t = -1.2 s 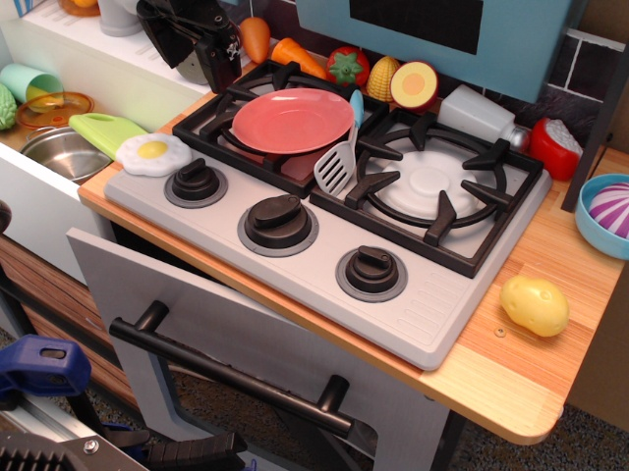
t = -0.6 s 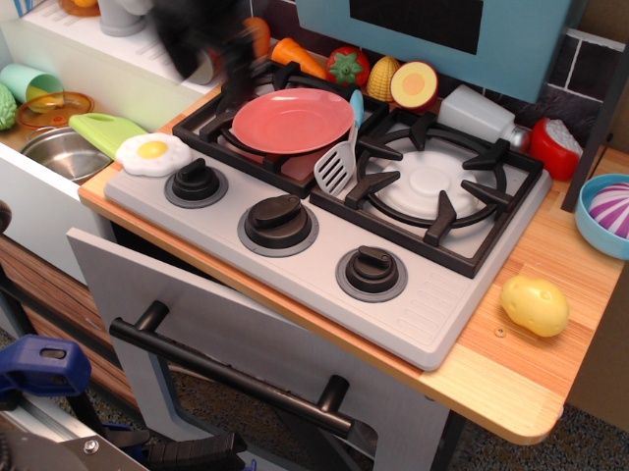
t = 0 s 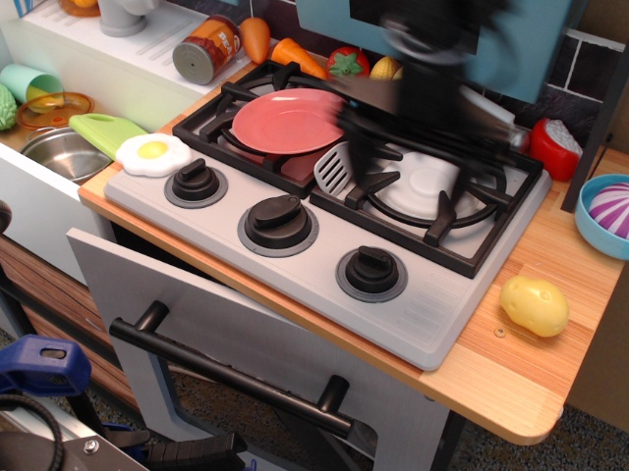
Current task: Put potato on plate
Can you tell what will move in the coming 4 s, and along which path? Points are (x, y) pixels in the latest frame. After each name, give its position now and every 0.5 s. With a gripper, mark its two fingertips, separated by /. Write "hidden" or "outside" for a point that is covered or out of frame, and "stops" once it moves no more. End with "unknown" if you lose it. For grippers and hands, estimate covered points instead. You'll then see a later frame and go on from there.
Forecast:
yellow toy potato: (535, 305) (535, 305) (535, 305) (535, 305) (528, 305) (527, 294) (453, 219) (360, 131) (304, 78)
black robot gripper: (358, 184)/(455, 206) (459, 258)/(553, 286) (505, 295)/(599, 322) (501, 313)/(593, 324) (490, 334)/(563, 336) (490, 331)/(554, 332) (418, 252)/(478, 257) (326, 158)/(382, 169) (271, 102)/(324, 117)

